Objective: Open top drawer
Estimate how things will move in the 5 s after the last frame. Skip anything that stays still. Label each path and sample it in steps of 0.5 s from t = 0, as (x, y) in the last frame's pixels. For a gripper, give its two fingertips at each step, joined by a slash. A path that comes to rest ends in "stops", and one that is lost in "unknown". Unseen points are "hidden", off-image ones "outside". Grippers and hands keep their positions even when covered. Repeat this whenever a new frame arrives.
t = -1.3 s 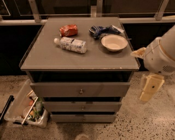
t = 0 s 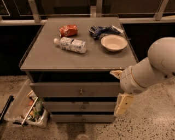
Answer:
robot gripper: (110, 72)/(116, 115) (105, 73)/(109, 113) (100, 74)/(101, 111) (100, 77)/(100, 112) (100, 77)/(100, 110) (99, 78)/(99, 106) (99, 80)/(98, 99) (98, 82)/(97, 93) (97, 83)/(97, 91) (97, 84)/(97, 91) (97, 86)/(97, 91)

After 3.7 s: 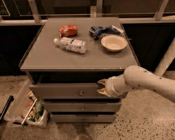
gray top drawer: (81, 73) (81, 74) (81, 75) (81, 75) (81, 75) (81, 76) (81, 76) (81, 78) stops
robot gripper: (98, 82)/(97, 91) (97, 84)/(97, 91) (97, 85)/(97, 91) (97, 86)/(97, 91) (97, 86)/(97, 92) (99, 85)/(98, 100) (100, 86)/(99, 99) (100, 87)/(100, 95) (99, 89)/(100, 95) stops

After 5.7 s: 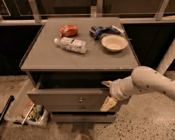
gray top drawer: (81, 78) (81, 79) (81, 81) (81, 83) (80, 84) (80, 84) (80, 86) (80, 90) (80, 94) (80, 99) (79, 104)
robot gripper: (101, 83)/(102, 110) (103, 86)/(101, 104) (103, 90)/(101, 102) (103, 93)/(102, 102) (102, 94)/(102, 103) (102, 94)/(102, 106) (103, 95)/(103, 113) (107, 99)/(108, 125) (109, 105)/(109, 123) (110, 112)/(110, 123) (112, 117)/(112, 130)

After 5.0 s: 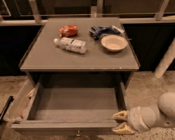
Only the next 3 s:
robot gripper: (112, 117)/(112, 130) (112, 118)/(112, 130) (113, 114)/(115, 132) (114, 108)/(119, 136) (116, 103)/(122, 139) (117, 87)/(123, 131) (122, 68)/(127, 112)

